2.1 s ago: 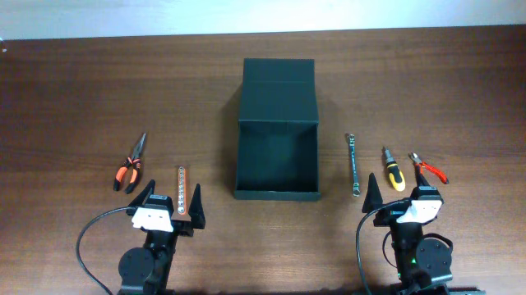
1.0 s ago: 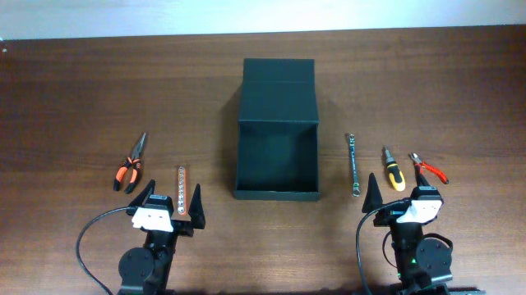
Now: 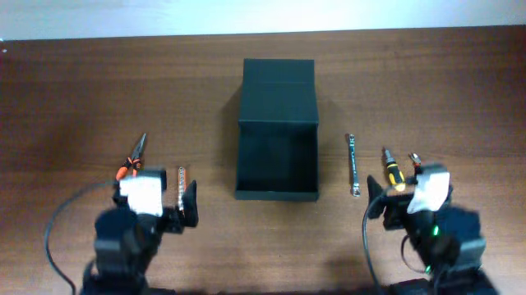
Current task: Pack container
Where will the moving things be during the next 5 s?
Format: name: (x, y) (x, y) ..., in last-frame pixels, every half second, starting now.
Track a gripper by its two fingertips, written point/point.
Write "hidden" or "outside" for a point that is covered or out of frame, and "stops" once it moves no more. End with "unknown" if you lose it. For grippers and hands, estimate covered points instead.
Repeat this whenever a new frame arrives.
silver ring wrench: (353, 165) (353, 165) (353, 165) (353, 165) (354, 165) (355, 165) (356, 165) (362, 157) (365, 142) (339, 129) (290, 140)
robot's left gripper: (148, 180)/(194, 184) (155, 173)/(198, 172) (149, 171)/(193, 170) (145, 160)/(189, 159) (136, 160)/(180, 157) (136, 159)/(180, 156) (136, 159)/(180, 156) (136, 159)/(180, 156) (136, 159)/(180, 156) (114, 161)/(159, 152) (111, 162)/(156, 152)
robot's right gripper: (370, 179)/(415, 174) (366, 163)/(412, 158) (343, 154)/(382, 150) (339, 151)/(372, 148) (352, 159)/(385, 159) (348, 171)/(381, 170) (354, 174)/(374, 173) (360, 175)/(366, 174) (364, 175)/(364, 175) (352, 120)/(352, 120) (280, 154)/(280, 154)

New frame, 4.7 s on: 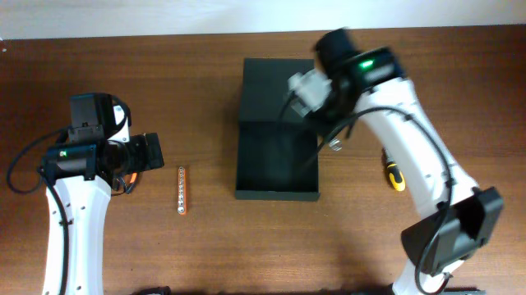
silver ring wrench: (312, 125) (275, 150) (284, 179) (281, 187) stops
orange socket rail: (182, 190) (182, 190) (182, 190) (182, 190) (182, 190) (182, 190) (182, 190) (182, 190) (182, 190) (183, 190) (183, 173)
robot's left gripper: (111, 162)/(156, 152) (111, 163)/(156, 153) (111, 163)/(156, 153) (112, 169)/(157, 160) (137, 161)/(183, 164) (158, 183)/(198, 184) (167, 190)/(204, 189) (170, 196)/(206, 195) (175, 197)/(199, 196) (183, 197)/(192, 196) (186, 196)/(188, 196)
robot's right gripper: (314, 133)/(314, 133) (280, 155)/(280, 155) (292, 187)/(294, 178) (277, 161)/(294, 127) (368, 67)/(418, 58) (372, 93)/(417, 92) (363, 115)/(403, 115) (362, 117)/(403, 117) (363, 119)/(403, 119) stops

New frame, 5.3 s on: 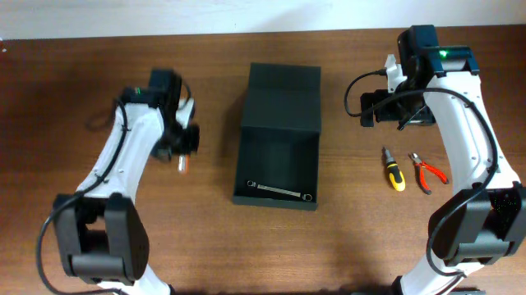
orange socket rail: (182, 147) hidden (276, 151) (278, 166) stops
robot's left gripper: (185, 155)/(188, 155) (258, 130)/(260, 133) (276, 156)/(277, 159) (270, 151)/(282, 182) (241, 104)/(267, 135) (135, 100)/(179, 107) (132, 103)/(176, 106) (132, 104)/(176, 107) (132, 106)/(176, 109) (136, 105)/(180, 109) (137, 105)/(181, 109)
robot's right gripper: (363, 123)/(403, 122) (375, 115)/(416, 117) (381, 114)/(422, 117) (381, 115)/(422, 117) (392, 101)/(436, 100) (401, 127)/(449, 123) (381, 156)/(419, 150) (373, 167)/(408, 162) (372, 177)/(406, 173) (379, 175)/(413, 173) (376, 174)/(410, 172)

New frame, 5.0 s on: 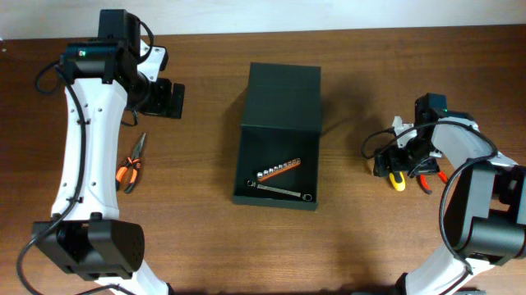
yellow and black screwdriver: (394, 170) (394, 170) (394, 170) (394, 170) (394, 170) (395, 169) (399, 169) (395, 169) (390, 169) (366, 161) (329, 149)
robot's left gripper: (137, 105)/(181, 109) (137, 105)/(181, 109) (137, 105)/(181, 109) (137, 105)/(181, 109) (137, 104)/(181, 108) (137, 103)/(181, 107) (137, 102)/(181, 106) (137, 102)/(181, 106) (137, 102)/(181, 106) (137, 102)/(181, 106) (112, 106)/(157, 105)
robot's right gripper: (376, 174)/(410, 172) (377, 171)/(410, 169) (381, 170)/(408, 168) (381, 171)/(408, 169) (381, 171)/(409, 170) (385, 172)/(413, 172) (388, 172)/(403, 172) (383, 171)/(391, 171) (383, 170)/(389, 169) (382, 160)/(387, 159) (365, 105)/(370, 104)

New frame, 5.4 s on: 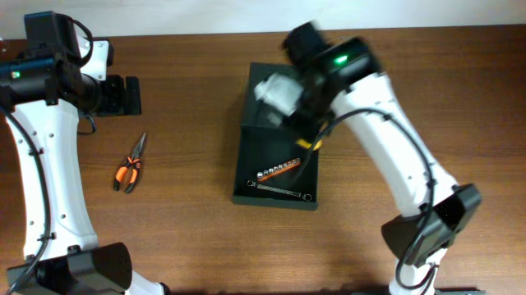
yellow and black screwdriver: (300, 138) (292, 161) (284, 184) stops
small red cutting pliers: hidden hidden (427, 172) hidden (427, 172) (427, 172) (427, 172) (426, 172) (422, 170) (419, 158) (388, 113)
robot's right gripper: (291, 136)/(293, 131) (272, 172)/(273, 167) (278, 191)/(280, 177) (273, 170)/(283, 140) (407, 100)/(454, 96) (407, 159)/(447, 159) (390, 178)/(426, 178) (394, 179)/(419, 179) (401, 177)/(411, 177) (405, 177)/(405, 177) (387, 106)/(387, 105)

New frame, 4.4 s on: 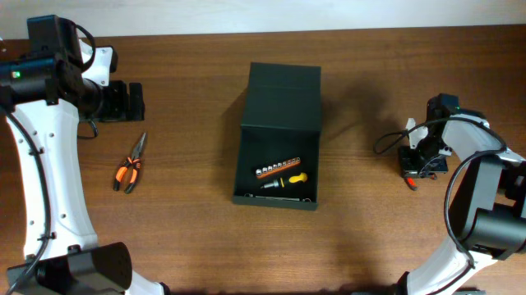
small red cutting pliers: (420, 170) (415, 111) (279, 120) (280, 141) (281, 161) (282, 178) stops
robot's left gripper: (98, 112)/(145, 108) (98, 112)/(145, 108) (98, 111)/(145, 107) (98, 111)/(145, 107) (98, 113)/(145, 109) (83, 131)/(138, 130) (117, 188)/(160, 187) (122, 183)/(161, 184) (127, 176)/(165, 175) (129, 179)/(166, 175) (133, 179)/(162, 174)
robot's right gripper: (406, 176)/(406, 176) (404, 121)/(404, 121) (294, 132)/(294, 131) (286, 175)/(286, 175) (283, 189)/(294, 157) (312, 96)/(346, 68) (373, 83)/(415, 71) (372, 84)/(413, 71) (372, 85)/(413, 73) (370, 94)/(410, 83) (370, 95)/(410, 83)

